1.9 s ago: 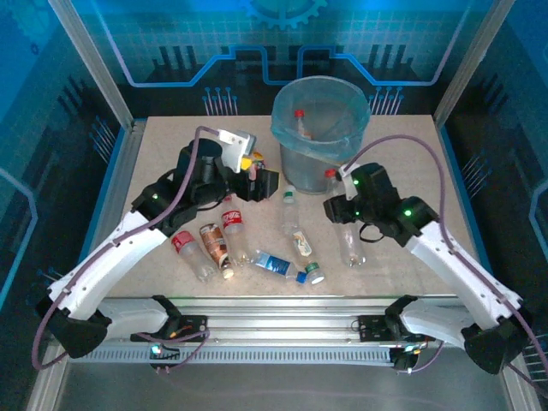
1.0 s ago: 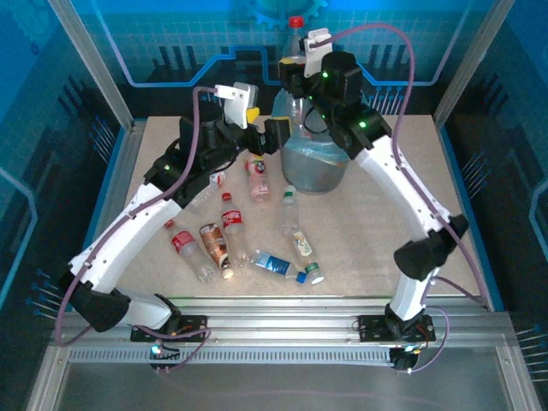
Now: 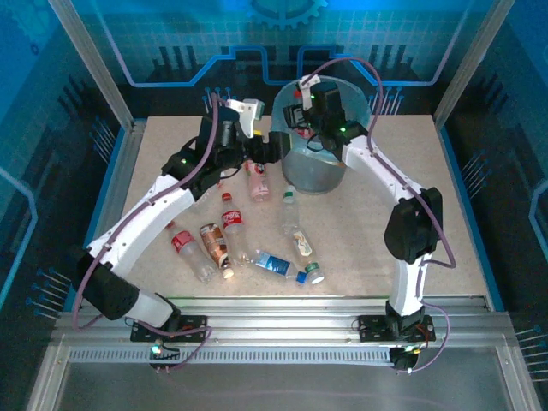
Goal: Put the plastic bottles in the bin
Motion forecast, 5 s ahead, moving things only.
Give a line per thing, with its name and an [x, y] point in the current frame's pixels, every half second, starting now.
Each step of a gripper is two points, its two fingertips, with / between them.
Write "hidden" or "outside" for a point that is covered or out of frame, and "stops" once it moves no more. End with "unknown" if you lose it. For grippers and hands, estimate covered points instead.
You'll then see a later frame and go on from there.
clear unlabelled bottle with red cap: [305, 127] [308, 139] stops
bottle with white and green label: [306, 254] [306, 254] [306, 254] [306, 254] [306, 254] [306, 254] [306, 254] [307, 254] [312, 250] [313, 218] [305, 138]
robot's left gripper: [261, 134]/[287, 137] [253, 142]/[280, 144] [224, 157]/[253, 159] [202, 205]/[231, 205] [210, 220]/[237, 219] [215, 217]/[241, 216] [220, 211]/[245, 210] [218, 210]/[244, 208] [213, 213]/[239, 211] [218, 179]/[245, 179] [245, 131]/[271, 132]
robot's right gripper: [290, 109]/[312, 102] [293, 99]/[316, 93] [291, 101]/[315, 95] [282, 184]/[306, 169] [297, 228]/[321, 213] [299, 236]/[321, 222] [299, 236]/[321, 222] [292, 244]/[313, 228] [296, 245]/[310, 234] [297, 206]/[313, 195] [292, 93]/[312, 86]

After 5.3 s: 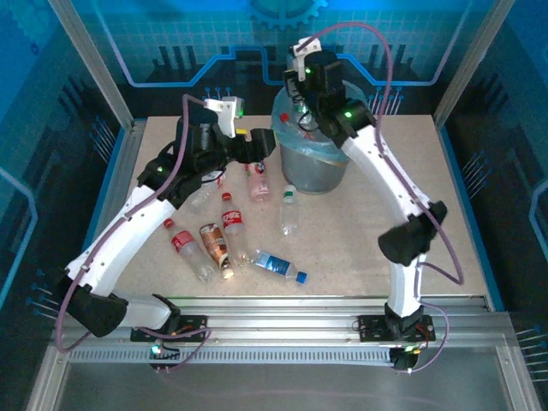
bottle with white and green label: [301, 96] [310, 102] hidden hidden hidden hidden hidden hidden hidden hidden hidden
blue-label water bottle: [278, 265] [278, 265] [278, 265] [278, 265] [278, 265] [278, 265] [278, 265] [280, 265] [281, 249] [278, 193] [285, 113]
robot's left gripper: [247, 133]/[272, 134] [246, 147]/[271, 148] [246, 149]/[271, 150] [246, 150]/[271, 150] [231, 174]/[256, 174] [204, 216]/[232, 213] [196, 238]/[224, 233] [195, 238]/[222, 233] [195, 233]/[222, 227] [210, 183]/[237, 180] [229, 145]/[256, 144]
robot's right gripper: [293, 72]/[311, 67] [310, 87]/[330, 81] [312, 91]/[338, 83] [308, 93]/[334, 86] [276, 110]/[303, 96] [253, 210]/[268, 191] [259, 263]/[271, 239] [265, 273]/[274, 253] [270, 265]/[277, 249] [257, 200]/[268, 185] [272, 106]/[290, 94]

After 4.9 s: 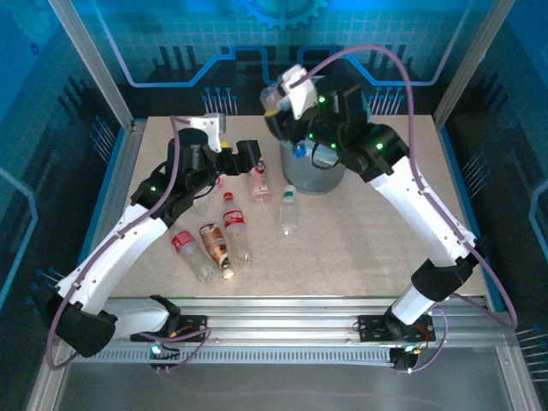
blue-label water bottle: [283, 118] [305, 82] [328, 94] [326, 114] [326, 132] [326, 137] hidden hidden [330, 141] stops
Coca-Cola bottle: [238, 229] [238, 229] [238, 229] [238, 229] [238, 229] [238, 229] [238, 229] [238, 229] [238, 229] [239, 229] [242, 209]
robot's left gripper: [228, 145]/[255, 143] [249, 126]/[275, 126] [276, 123]/[299, 122] [286, 123]/[308, 121] [287, 127]/[310, 125] [260, 144]/[284, 144] [213, 191]/[240, 190] [189, 217]/[218, 215] [188, 217]/[217, 215] [188, 218]/[217, 215] [186, 206]/[215, 202]
robot's right gripper: [270, 115]/[287, 102] [294, 66]/[311, 61] [320, 78]/[338, 75] [317, 98]/[341, 94] [317, 101]/[342, 96] [309, 105]/[336, 99] [241, 165]/[263, 151] [218, 188]/[240, 174] [221, 197]/[238, 189] [225, 198]/[233, 195] [220, 171]/[228, 168]

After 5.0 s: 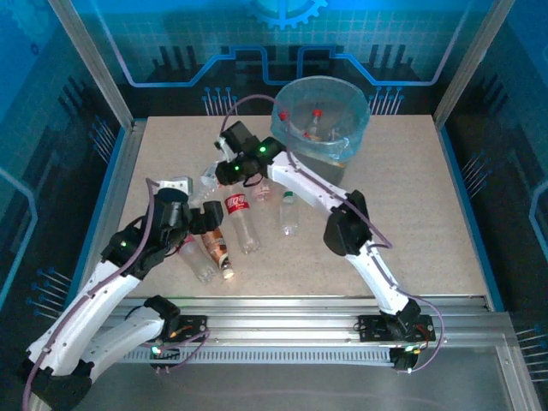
clear unlabelled bottle with red cap: [311, 139] [311, 139] [313, 135] [314, 131] [314, 131] hidden [317, 136] [319, 146] [322, 158] stops
Coca-Cola bottle: [240, 214] [271, 136] [297, 106] [319, 83] [323, 91] [330, 112] [334, 127] [337, 142] [340, 157] [342, 162] [342, 162]
bin with blue liner: [319, 134] [319, 134] [320, 130] [322, 127] [322, 127] [323, 128] [325, 132] [329, 142] [335, 156] [337, 161] [337, 161]
clear bottle with red label: [307, 140] [307, 140] [308, 136] [310, 132] [310, 132] [310, 132] [311, 136] [314, 147] [317, 161] [319, 165] [319, 165]
robot's left gripper: [186, 209]/[216, 206] [209, 155]/[235, 152] [260, 151]/[285, 153] [260, 157]/[284, 158] [258, 159]/[283, 160] [258, 163]/[282, 164] [258, 165]/[282, 166] [258, 167]/[282, 168] [259, 167]/[283, 167] [242, 165]/[268, 165] [188, 210]/[216, 205]
robot's right gripper: [221, 178]/[228, 175] [247, 84]/[257, 78] [297, 45]/[307, 41] [315, 17]/[326, 15] [316, 21]/[326, 19] [311, 83]/[318, 80] [324, 88]/[332, 85] [332, 107]/[340, 104] [330, 127]/[342, 123] [336, 114]/[357, 109] [261, 171]/[281, 159]

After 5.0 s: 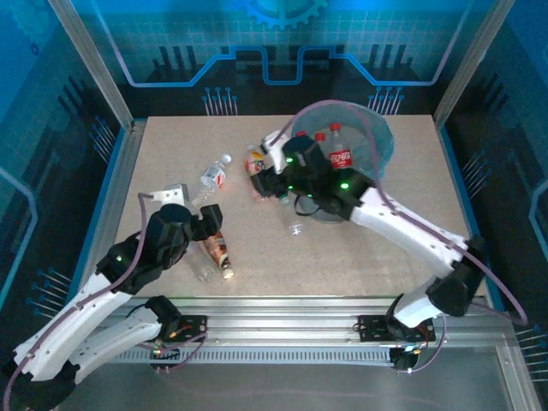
brown coffee bottle: [217, 249] [217, 249] [222, 249] [227, 233] [254, 175] [313, 137] [337, 149] [337, 162] [336, 163] hidden hidden
robot's left gripper: [186, 212]/[214, 207] [155, 234]/[184, 221] [155, 237]/[183, 225] [157, 234]/[186, 223] [175, 194]/[203, 186] [245, 163]/[271, 163] [257, 170]/[284, 172] [259, 170]/[285, 172] [257, 176]/[284, 178] [251, 175]/[279, 177] [185, 204]/[214, 194]
robot's right gripper: [256, 175]/[276, 162] [195, 220]/[212, 205] [207, 244]/[225, 228] [211, 236]/[224, 226] [243, 142]/[259, 132] [320, 102]/[339, 96] [325, 127]/[348, 120] [331, 131]/[354, 125] [326, 145]/[340, 141] [323, 139]/[344, 135] [278, 140]/[304, 128]

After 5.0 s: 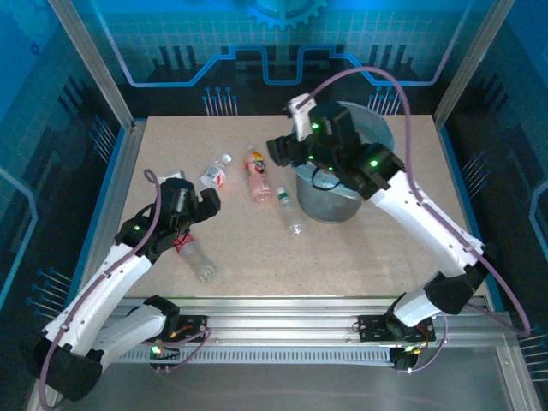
clear bottle with red label: [192, 253] [192, 253] [193, 250] [197, 226] [235, 186] [268, 191] [270, 194] [293, 162] [332, 129] [344, 132] [344, 139]
robot's left gripper: [182, 207]/[211, 196] [176, 253]/[202, 236] [189, 261]/[206, 249] [182, 220]/[194, 214] [246, 203]/[255, 211] [263, 203]/[272, 213] [264, 203]/[273, 217] [243, 186]/[268, 213] [222, 180]/[255, 197] [219, 182]/[253, 197] [218, 182]/[252, 196]
robot's right gripper: [274, 142]/[300, 130] [244, 174]/[266, 157] [245, 175]/[267, 158] [250, 173]/[273, 156] [268, 155]/[288, 136] [276, 156]/[285, 142] [277, 159]/[278, 156] [297, 134]/[302, 129] [350, 83]/[361, 80] [338, 100]/[347, 96] [339, 108]/[347, 104]

